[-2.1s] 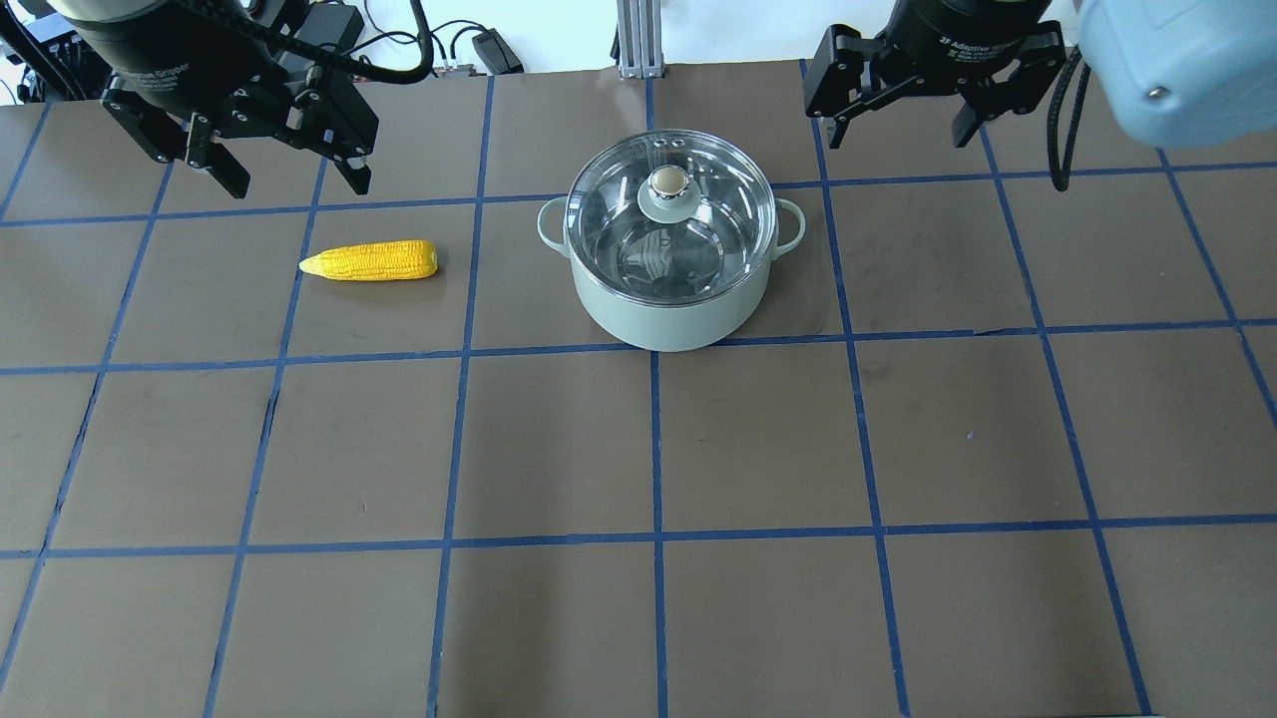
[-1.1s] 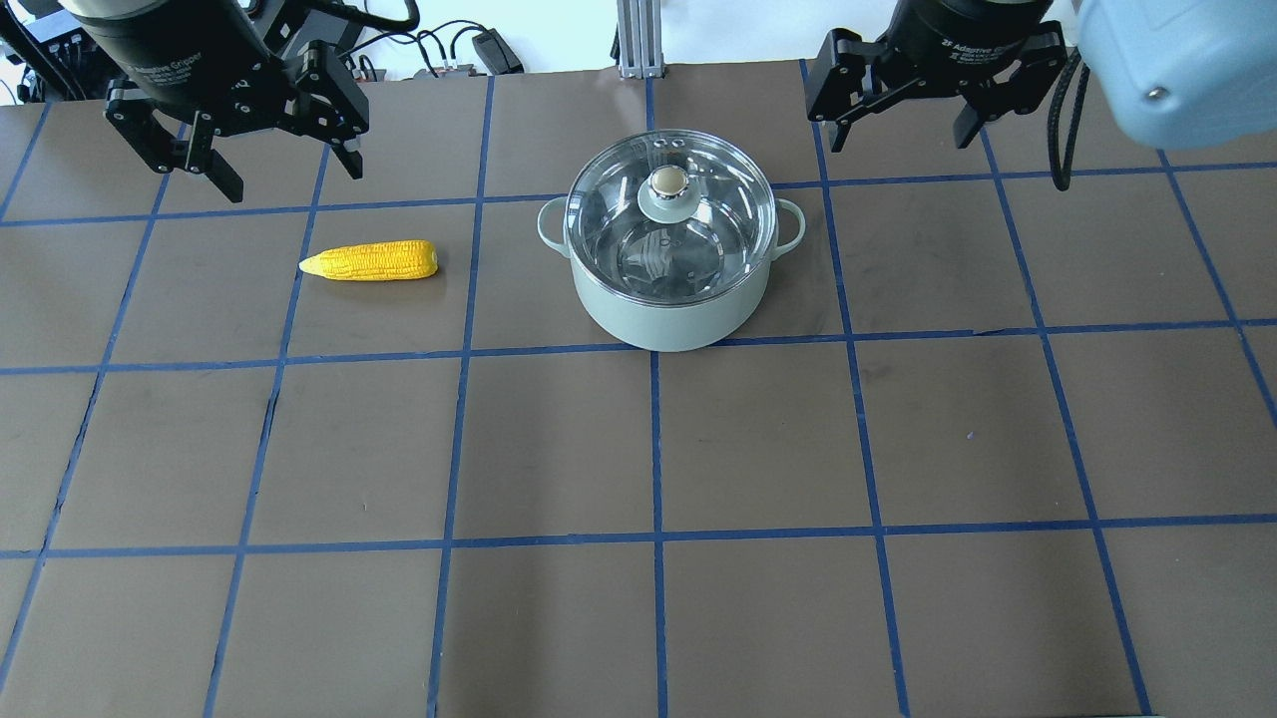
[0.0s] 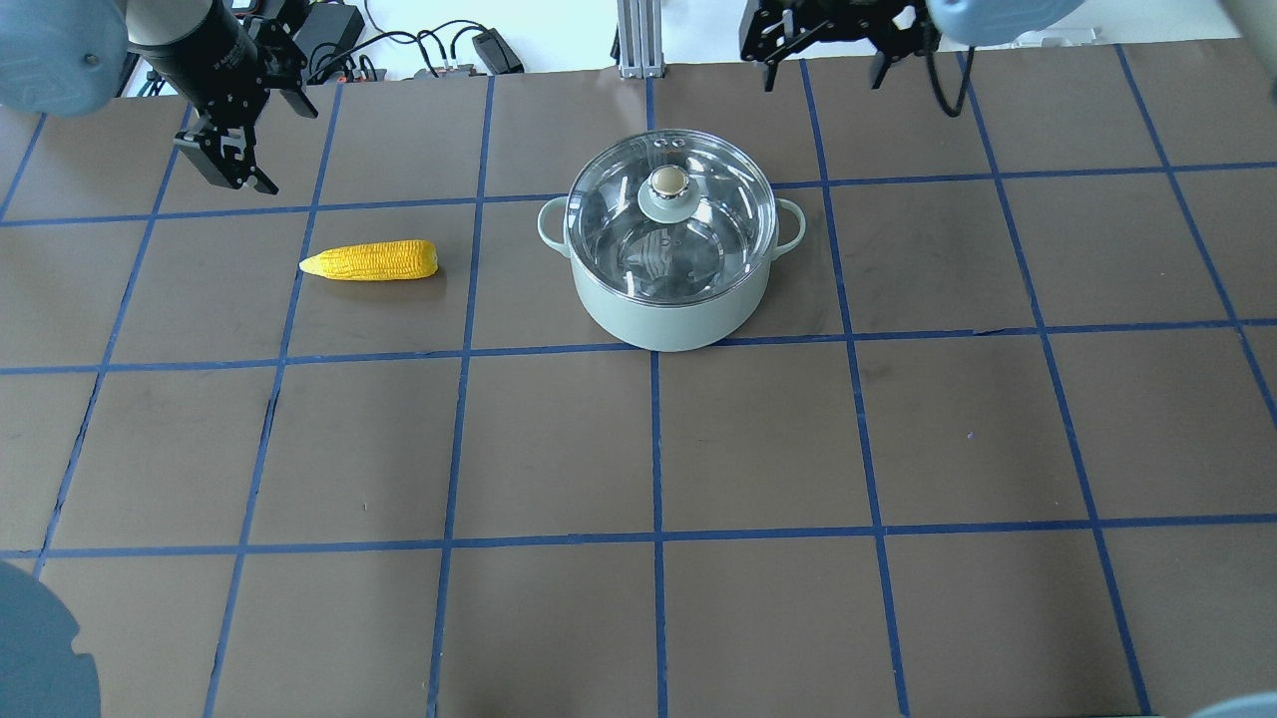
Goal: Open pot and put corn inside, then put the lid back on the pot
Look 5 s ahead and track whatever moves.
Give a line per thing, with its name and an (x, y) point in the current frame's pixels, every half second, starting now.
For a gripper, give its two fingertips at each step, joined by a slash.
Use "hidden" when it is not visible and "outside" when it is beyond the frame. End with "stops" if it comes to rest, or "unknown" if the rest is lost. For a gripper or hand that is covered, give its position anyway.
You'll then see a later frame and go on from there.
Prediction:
glass pot lid with knob: (670, 217) (670, 217) (670, 217) (670, 217) (672, 217) (673, 215) (669, 209) (705, 184) (800, 200) (910, 233) (933, 241)
yellow corn cob: (371, 261) (371, 261) (371, 261) (371, 261) (371, 261) (371, 261) (371, 261) (371, 263) (389, 228) (412, 181) (503, 157)
robot's left gripper: (271, 187)/(306, 117) (288, 243)/(305, 180) (313, 277)/(320, 222) (327, 269)/(329, 215) (336, 271)/(340, 218) (367, 273)/(370, 220) (377, 278)/(382, 226) (385, 286)/(391, 239) (387, 274)/(391, 249) (420, 219)/(423, 191) (526, 118)/(526, 92)
robot's right gripper: (778, 84)/(876, 83) (659, 152)/(741, 152) (646, 172)/(725, 173) (645, 182)/(718, 182) (653, 186)/(708, 186) (658, 185)/(699, 185) (655, 175)/(696, 176) (672, 143)/(718, 141) (808, 143)/(864, 140) (897, 184)/(958, 181) (903, 192)/(965, 189)

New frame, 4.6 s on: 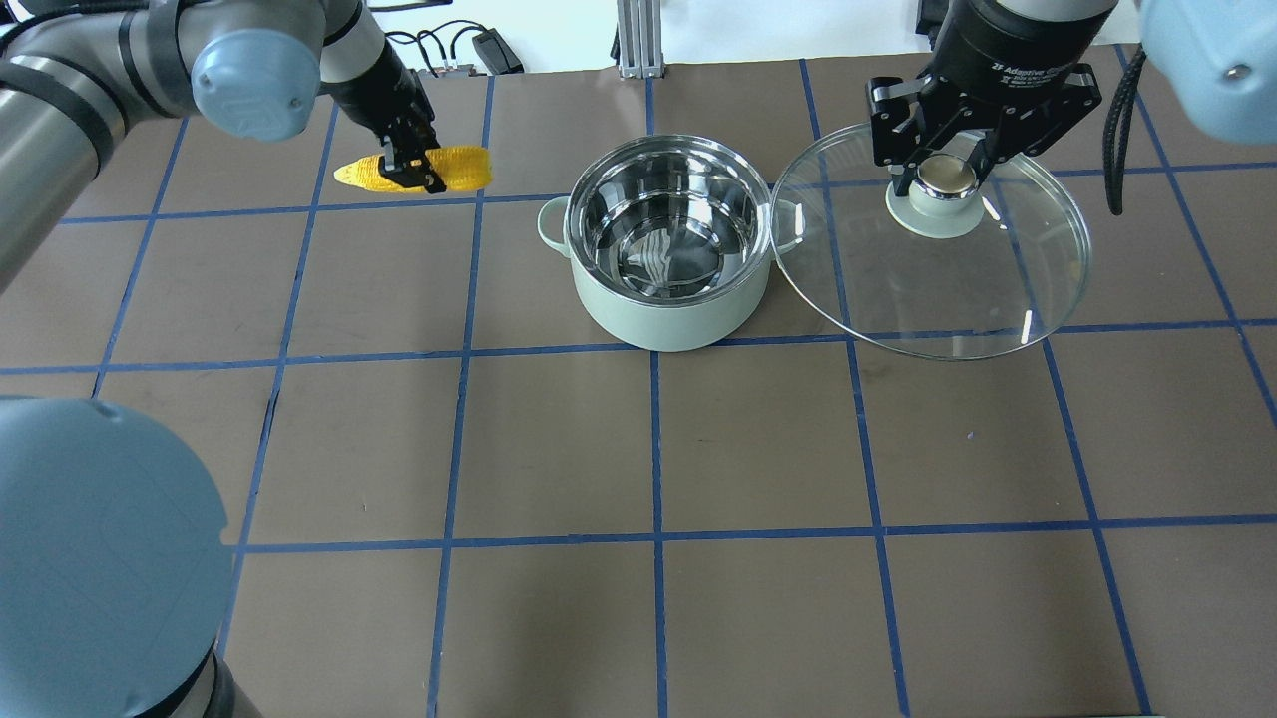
glass pot lid with knob: (932, 239) (933, 241) (934, 243) (934, 243) (934, 243) (934, 243) (936, 242) (939, 240) (943, 231) (917, 194) (805, 167)
yellow corn cob: (417, 172) (524, 153) (625, 136) (638, 150) (652, 163) (663, 178) (669, 206) (674, 235) (677, 251) stops
robot's left gripper: (435, 193)/(437, 165) (556, 115)/(556, 89) (649, 154)/(646, 128) (673, 167)/(668, 143) (676, 178)/(671, 155) (687, 190)/(681, 167) (694, 205)/(689, 184) (691, 216)/(684, 171) (681, 196)/(677, 134) (562, 131)/(569, 56) (427, 125)/(451, 48)
robot's right gripper: (900, 187)/(962, 184) (903, 192)/(965, 189) (903, 192)/(965, 190) (903, 192)/(965, 189) (903, 192)/(965, 189) (903, 191)/(966, 188) (904, 192)/(966, 188) (906, 191)/(968, 185) (910, 187)/(972, 180) (908, 140)/(968, 130) (760, 132)/(810, 125)

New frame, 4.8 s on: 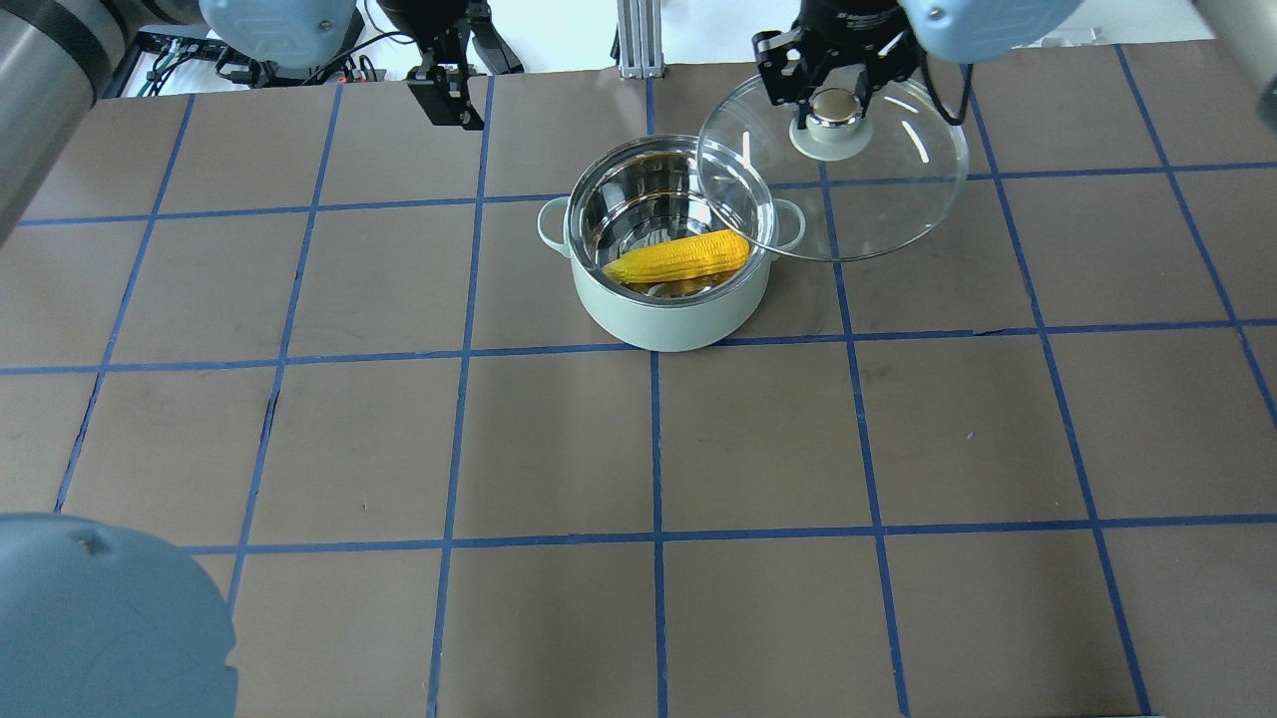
glass pot lid with knob: (834, 164) (744, 176) (674, 194) (671, 206) (672, 209) stops
robot's left gripper: (477, 123)/(491, 47) (312, 128)/(358, 48) (176, 151)/(253, 76) (179, 198)/(275, 140) (217, 202)/(314, 146) (217, 195)/(321, 149) (222, 195)/(330, 155) (224, 203)/(334, 168) (236, 204)/(347, 182) (241, 198)/(355, 193) (241, 209)/(358, 204)
robot's right gripper: (812, 121)/(865, 112) (692, 143)/(737, 142) (653, 156)/(696, 156) (655, 175)/(697, 174) stops

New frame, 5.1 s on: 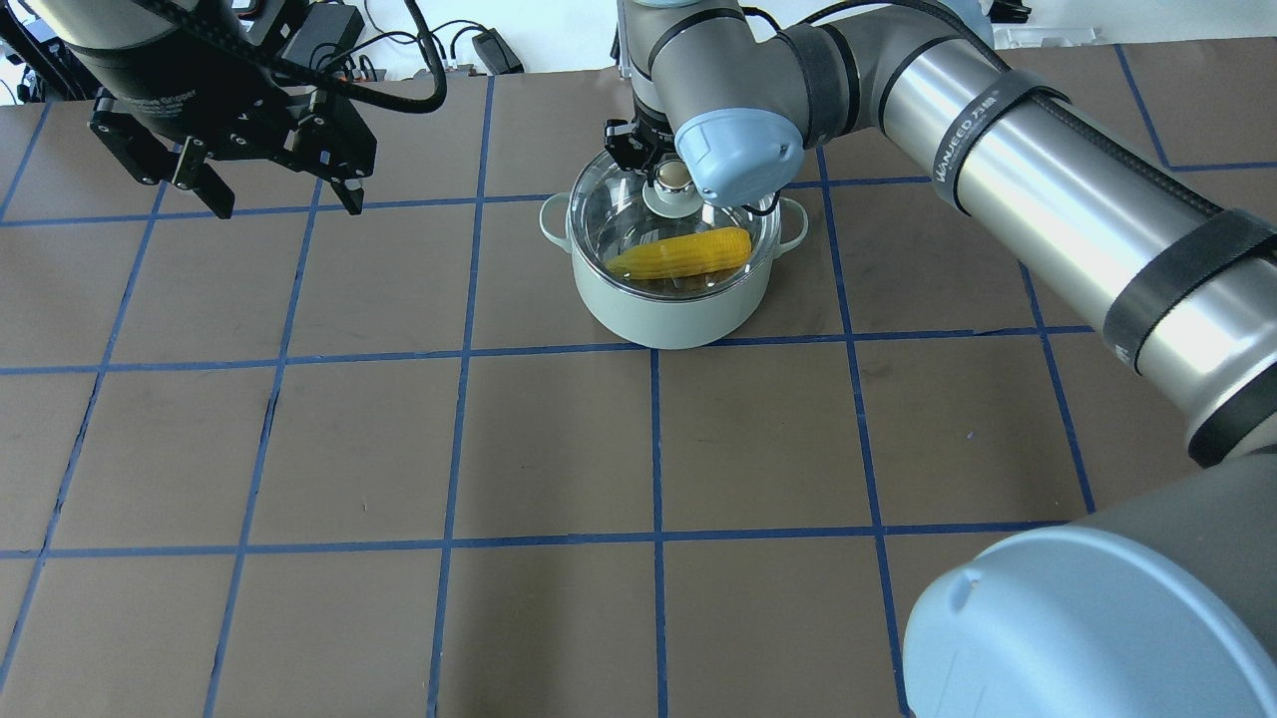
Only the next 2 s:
robot's right gripper: (657, 180)/(699, 180) (660, 186)/(701, 185) (660, 187)/(705, 186) (640, 165)/(719, 166) (712, 166)/(811, 169)

